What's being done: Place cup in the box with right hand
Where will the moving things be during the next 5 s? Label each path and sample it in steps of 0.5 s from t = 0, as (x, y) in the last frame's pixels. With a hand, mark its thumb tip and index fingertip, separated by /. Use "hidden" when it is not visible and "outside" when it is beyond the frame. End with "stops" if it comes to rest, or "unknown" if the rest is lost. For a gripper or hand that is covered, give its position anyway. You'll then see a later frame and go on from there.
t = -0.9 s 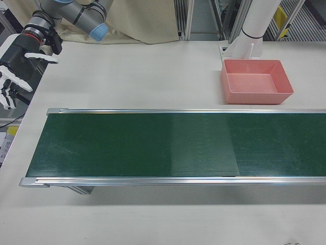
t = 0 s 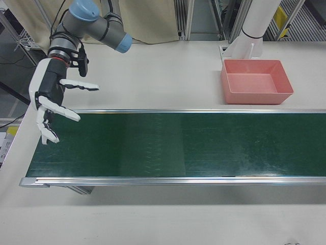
blue plastic cup: hidden hidden hidden hidden hidden hidden (293, 132) (263, 131) (234, 131) (212, 130) (206, 121)
robot hand: (98, 88)/(79, 119) (161, 102)/(149, 139) (190, 107)/(180, 146) (199, 109)/(189, 147) (207, 110)/(198, 148) (214, 111)/(208, 149) (219, 112)/(214, 150) (220, 113)/(214, 151) (220, 115)/(215, 151) (218, 116)/(213, 150) (220, 109)/(218, 140)

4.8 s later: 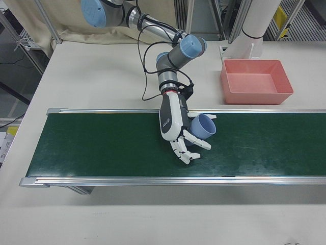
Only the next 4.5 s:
blue plastic cup: (200, 129) (219, 106) (239, 83) (249, 72) (257, 65) (257, 68) (250, 81) (247, 86) stops
robot hand: (215, 117)/(210, 148) (228, 95)/(232, 124) (240, 72)/(254, 99) (248, 62)/(265, 85) (256, 56)/(272, 74) (261, 51)/(276, 70) (265, 48)/(278, 73) (265, 44)/(279, 71) (246, 45)/(255, 74) (223, 50)/(224, 80)

